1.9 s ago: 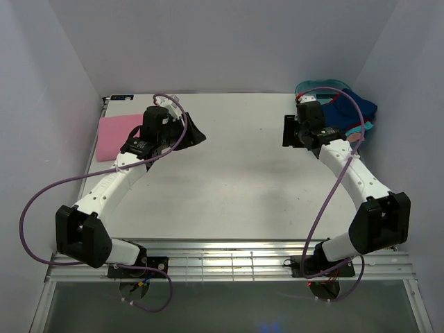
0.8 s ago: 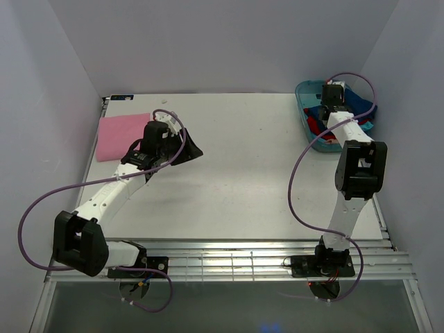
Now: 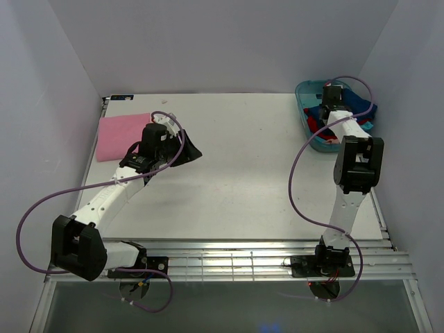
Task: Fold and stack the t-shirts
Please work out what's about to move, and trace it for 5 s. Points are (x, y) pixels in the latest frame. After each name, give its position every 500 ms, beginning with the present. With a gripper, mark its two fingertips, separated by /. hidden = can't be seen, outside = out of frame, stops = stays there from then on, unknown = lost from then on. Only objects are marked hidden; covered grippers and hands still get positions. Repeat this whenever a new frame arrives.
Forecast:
navy blue Mickey t-shirt: (343, 113) (343, 112) (313, 101) (266, 124) (252, 157) (262, 171) (262, 171) (262, 171) (261, 171) (249, 172) (236, 183)
robot's left gripper: (190, 158)/(202, 154) (189, 158)/(201, 155) (190, 161)/(201, 157) (189, 162)/(200, 158) (188, 162)/(199, 158) (191, 169)/(202, 166) (190, 178)/(200, 174) (188, 182)/(199, 178) (188, 182)/(198, 178) stops
robot's right gripper: (331, 127)/(335, 127) (332, 125)/(332, 125) (319, 73)/(319, 73) (304, 54)/(304, 54) (276, 129)/(276, 129) (267, 163)/(277, 162) (232, 197)/(239, 193) (232, 193)/(239, 189) (235, 190)/(237, 189) (212, 139)/(212, 139) (262, 130)/(262, 130)

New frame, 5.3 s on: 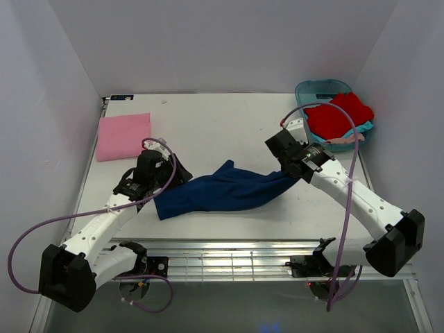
navy blue Mickey t-shirt: (228, 191) (244, 195) (244, 195) (244, 195) (244, 195) (246, 192) (255, 179) (267, 173) (267, 172) (261, 154) (242, 158)
robot's left gripper: (181, 179)/(192, 176) (161, 191)/(173, 186) (134, 181)/(146, 170) (134, 187)/(146, 175) (133, 187)/(145, 175) (133, 187)/(145, 175) (157, 173)/(170, 164) (206, 159)/(219, 156) (218, 173)/(229, 171) (224, 141)/(224, 141) (200, 138)/(206, 138)
robot's right gripper: (305, 164)/(305, 164) (257, 162)/(270, 158) (194, 192)/(202, 183) (170, 190)/(177, 180) (174, 202)/(179, 192) (187, 190)/(187, 190) (272, 80)/(272, 80) (304, 114)/(304, 114) (312, 118)/(312, 118) (315, 116)/(315, 116) (306, 113)/(306, 113)

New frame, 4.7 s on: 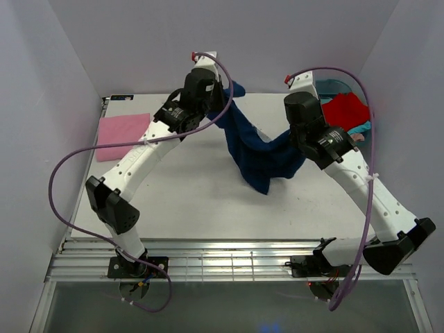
navy blue Mickey t-shirt: (259, 147) (231, 165) (231, 166) (231, 166) (231, 166) (231, 166) (230, 166) (229, 166) (230, 150) (252, 115) (266, 142)
robot's left gripper: (224, 99)/(224, 99) (179, 186)/(191, 187) (171, 195)/(183, 195) (173, 178)/(184, 176) (172, 179)/(181, 177) (174, 181)/(181, 179) (175, 180)/(178, 180) (172, 178)/(175, 177) (168, 137)/(168, 137) (156, 80)/(156, 80) (147, 75)/(147, 75)
robot's right gripper: (317, 113)/(317, 113) (302, 117)/(302, 117) (297, 119)/(297, 119) (296, 123)/(296, 123) (296, 123)/(296, 123) (296, 123)/(296, 123) (296, 125)/(296, 125) (296, 125)/(296, 125) (304, 101)/(304, 101) (328, 64)/(328, 64) (383, 47)/(383, 47)

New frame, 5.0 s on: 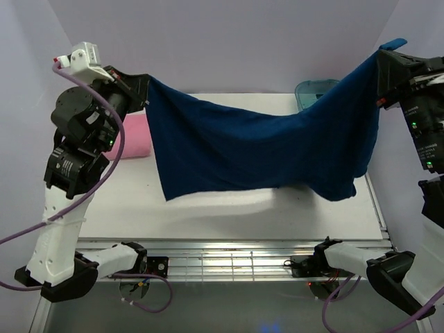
navy blue Mickey t-shirt: (267, 144) (240, 166) (245, 75) (229, 123) (225, 157) (227, 167) (230, 172) stops
robot's left gripper: (149, 74)/(149, 74) (186, 80)/(186, 80) (134, 22)/(134, 22) (173, 161)/(173, 161) (166, 174)/(166, 174) (151, 182)/(160, 179) (146, 178)/(156, 173) (188, 180)/(197, 177) (184, 189)/(193, 187) (168, 213)/(178, 210) (164, 201)/(174, 198)
robot's right gripper: (379, 47)/(379, 47) (287, 59)/(287, 59) outside (280, 140)/(280, 140) (267, 174)/(267, 174) (281, 215)/(281, 215) (284, 228)/(299, 227) (262, 218)/(272, 216) (254, 209)/(262, 207) stops

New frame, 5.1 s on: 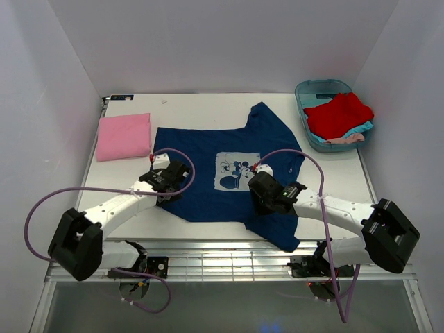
robot's left gripper: (163, 199)/(173, 196) (159, 186)/(169, 183) (160, 189)/(169, 186) (159, 193)/(165, 190) (156, 195)/(156, 195) (150, 208)/(150, 208) (141, 205)/(145, 201) (155, 197)/(158, 195) (161, 192)/(166, 190) stops
robot's right gripper: (255, 209)/(262, 207) (255, 209)/(262, 207) (255, 209)/(262, 208) (255, 210)/(262, 208) (254, 211)/(260, 210) (252, 213)/(258, 211) (252, 212)/(257, 210) (259, 208)/(260, 208) (263, 220)/(270, 219) (264, 219)/(265, 218) (265, 218)/(265, 218)

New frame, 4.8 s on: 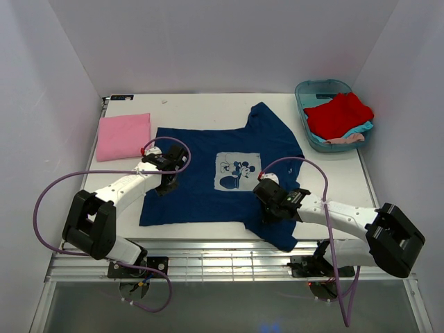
navy blue Mickey t-shirt: (228, 176) (228, 176) (228, 177) (228, 178) (228, 178) (229, 175) (231, 157) stops
robot's left gripper: (162, 193)/(167, 190) (163, 194)/(167, 192) (163, 196)/(168, 194) (165, 196)/(169, 194) (179, 166)/(179, 166) (178, 160)/(178, 160) (178, 142)/(178, 142) (180, 142)/(180, 142) (160, 164)/(168, 162) (170, 151)/(170, 151) (171, 145)/(171, 145)
robot's right gripper: (265, 218)/(266, 218) (261, 225)/(261, 225) (258, 244)/(258, 244) (259, 255)/(265, 252) (270, 194)/(270, 194) (277, 167)/(277, 167) (274, 137)/(274, 137) (279, 148)/(279, 148) (274, 168)/(283, 167) (273, 142)/(273, 142) (270, 132)/(270, 132)

